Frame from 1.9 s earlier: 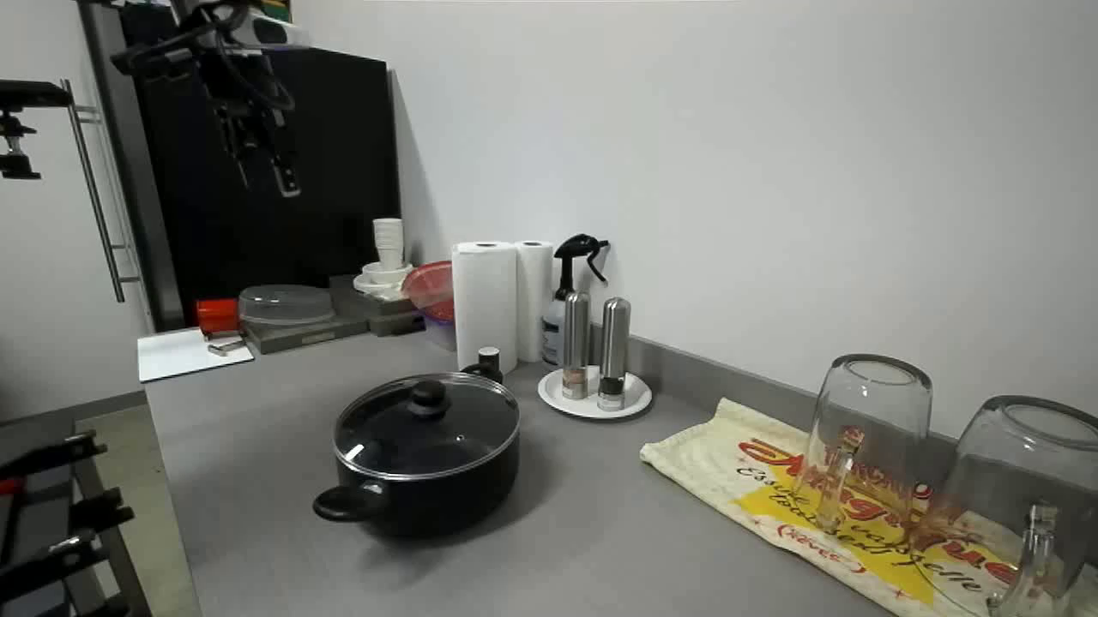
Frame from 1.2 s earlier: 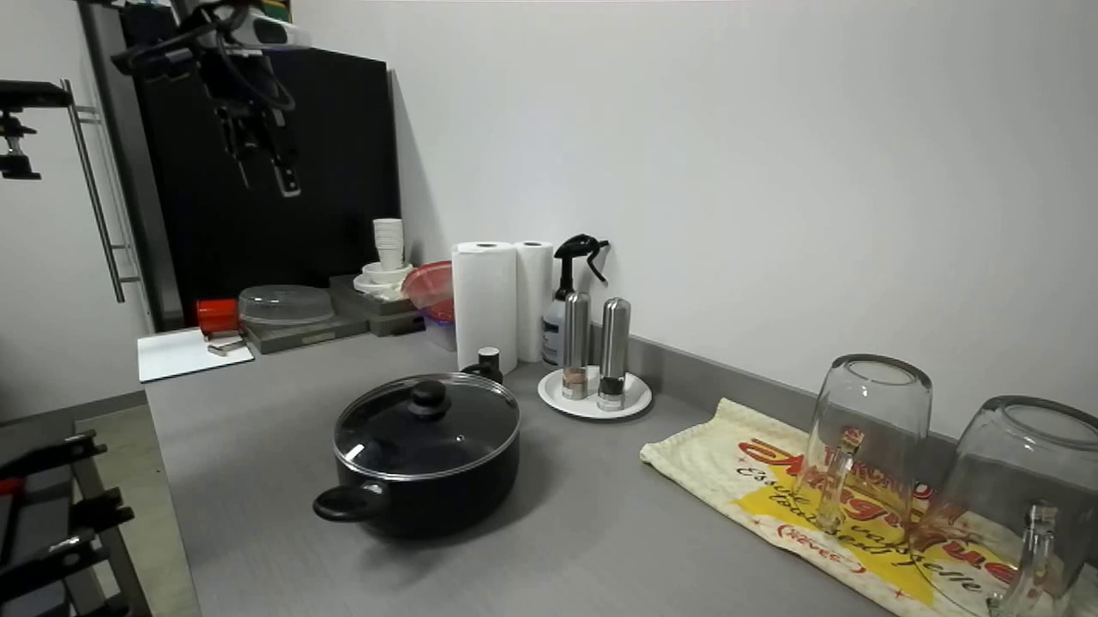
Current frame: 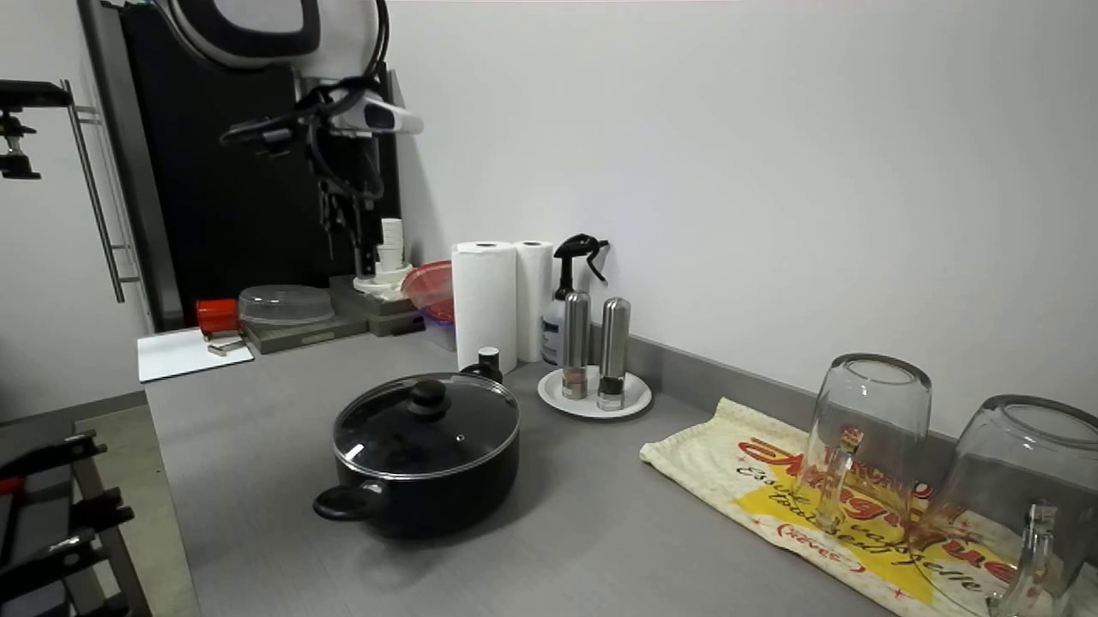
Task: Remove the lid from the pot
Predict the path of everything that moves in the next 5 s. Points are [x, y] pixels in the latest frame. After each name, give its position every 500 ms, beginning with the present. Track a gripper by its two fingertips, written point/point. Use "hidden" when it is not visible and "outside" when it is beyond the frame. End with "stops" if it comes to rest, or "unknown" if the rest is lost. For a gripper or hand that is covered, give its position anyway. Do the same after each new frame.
gripper: [369, 276]/[344, 262] [375, 330]/[356, 311] [414, 337]/[397, 318] [459, 330]/[441, 316] [438, 386]/[423, 366] [424, 400]/[413, 375] [422, 401]/[412, 375] [424, 402]/[413, 376] [423, 409]/[413, 383] [421, 409]/[416, 394] [422, 408]/[417, 394]

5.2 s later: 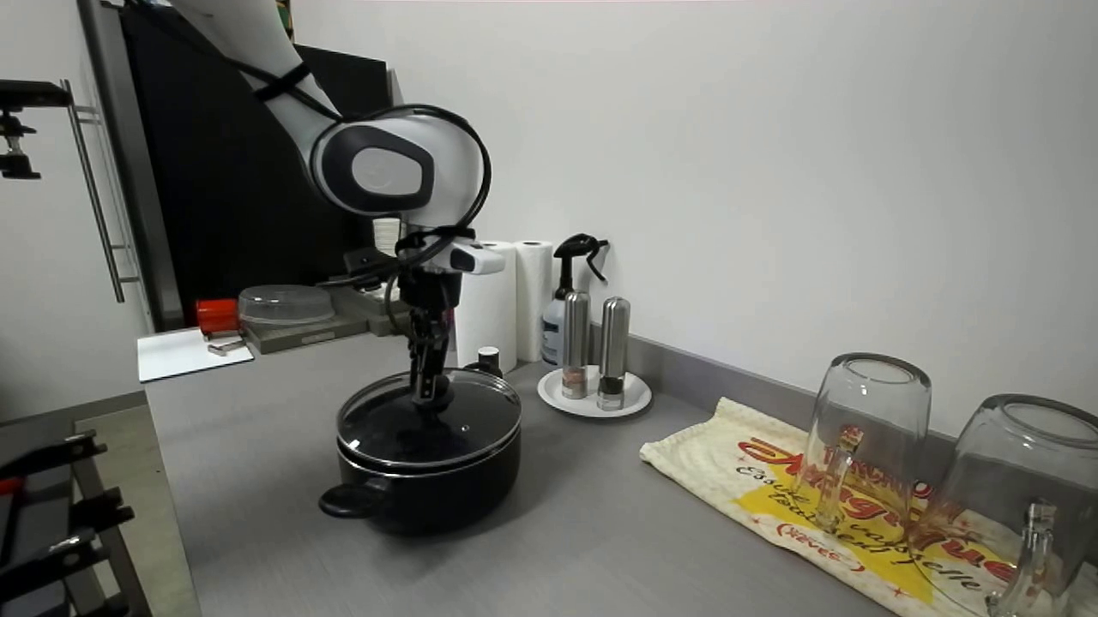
glass lid with black knob: [429, 415] [427, 326] [386, 277] [364, 282] [352, 336] [327, 372] [343, 379] stops
gripper: [425, 400]/[419, 387] [427, 308]/[414, 303] [388, 246]/[371, 246] [369, 262]/[351, 264] [360, 321]/[341, 321] [334, 359]/[315, 357] [349, 364]/[331, 366] stops

